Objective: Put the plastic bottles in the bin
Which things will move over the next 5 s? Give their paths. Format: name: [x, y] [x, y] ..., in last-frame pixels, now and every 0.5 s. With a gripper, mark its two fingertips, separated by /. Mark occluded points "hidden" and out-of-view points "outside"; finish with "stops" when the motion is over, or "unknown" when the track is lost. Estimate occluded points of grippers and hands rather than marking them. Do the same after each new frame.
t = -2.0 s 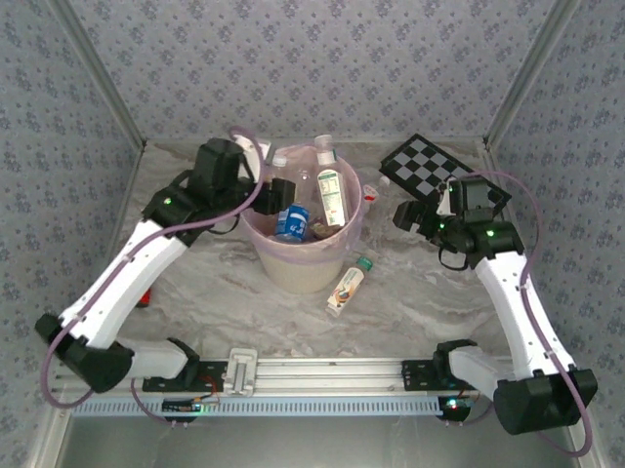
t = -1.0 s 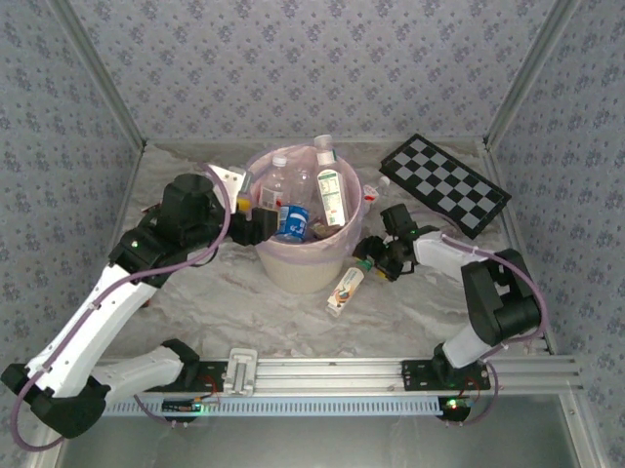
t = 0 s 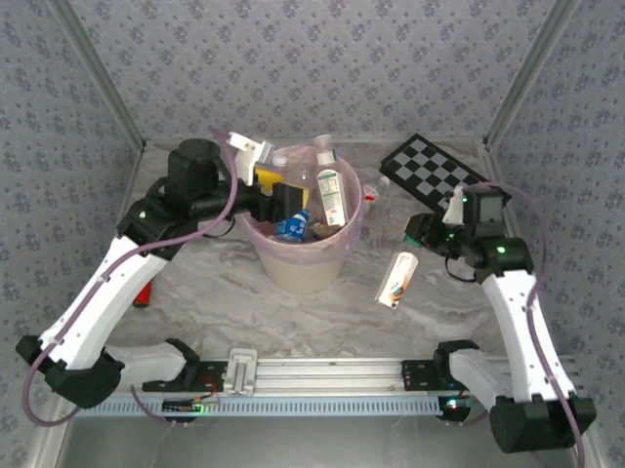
green-necked bottle with orange label: [398, 271] [376, 233] [353, 214] [339, 193] [327, 194] [315, 196] [303, 197] [302, 201] [303, 203] stops
robot's left gripper: [283, 180]/[307, 192] [329, 185]/[351, 204] [347, 191]/[361, 203] [328, 172]/[342, 182] [273, 146]/[291, 149] [285, 176]/[313, 183] [277, 166]/[297, 170] [291, 183]/[303, 185] [293, 186]/[305, 187] [284, 191]/[307, 195] [252, 187]/[287, 195]
robot's right gripper: [408, 227]/[418, 233] [375, 176]/[384, 175] [349, 163]/[357, 162] [362, 151]/[390, 150] [382, 172]/[410, 179] [345, 170]/[365, 171] [322, 167]/[332, 167] [316, 171]/[324, 171] [330, 162]/[345, 162] [396, 168]/[420, 182] [368, 184]/[388, 206]

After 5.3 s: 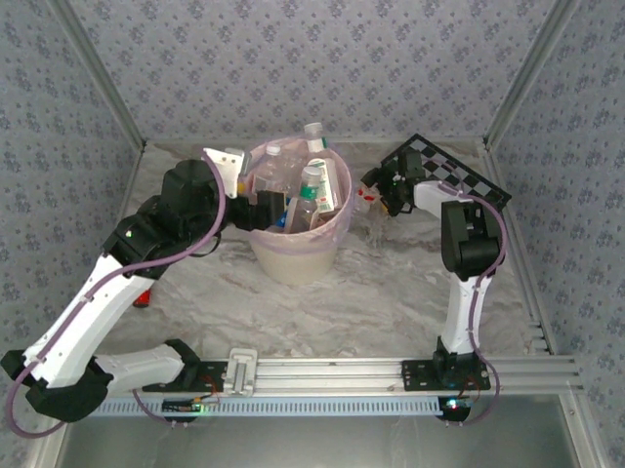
clear bottle with red label: [362, 206] [381, 202] [381, 198] [367, 195] [351, 188] [314, 167] [258, 162] [259, 179] [262, 184] stops
robot's left gripper: [245, 188]/[281, 196] [253, 191]/[288, 200] [304, 169]/[331, 184] [334, 180]/[358, 200] [345, 186]/[358, 197] [298, 154]/[312, 161] [241, 172]/[260, 173] [231, 169]/[266, 176] [243, 162]/[266, 168] [255, 169]/[272, 174] [255, 165]/[281, 173]
robot's right gripper: [365, 184]/[381, 204] [380, 183]/[392, 194] [411, 164]/[424, 168] [367, 168]/[375, 167] [352, 166]/[360, 164] [363, 160]/[389, 158] [381, 168]/[408, 171] [380, 168]/[407, 173] [379, 169]/[406, 173] [378, 172]/[404, 176] [369, 176]/[396, 180]

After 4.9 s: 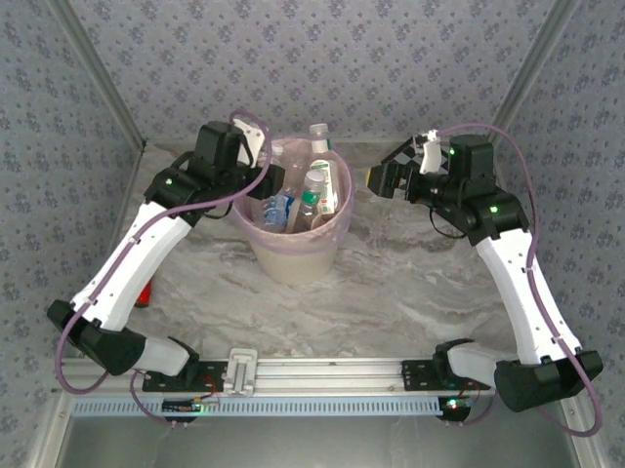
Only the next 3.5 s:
robot's left gripper: [255, 166]/[279, 173] [205, 154]/[247, 166] [153, 223]/[193, 218] [173, 233]/[209, 228] [175, 227]/[209, 223] stops
robot's right gripper: [368, 176]/[395, 180] [388, 177]/[422, 180] [415, 224]/[451, 229] [427, 236]/[462, 244] [427, 227]/[461, 233] [423, 223]/[457, 227] stops

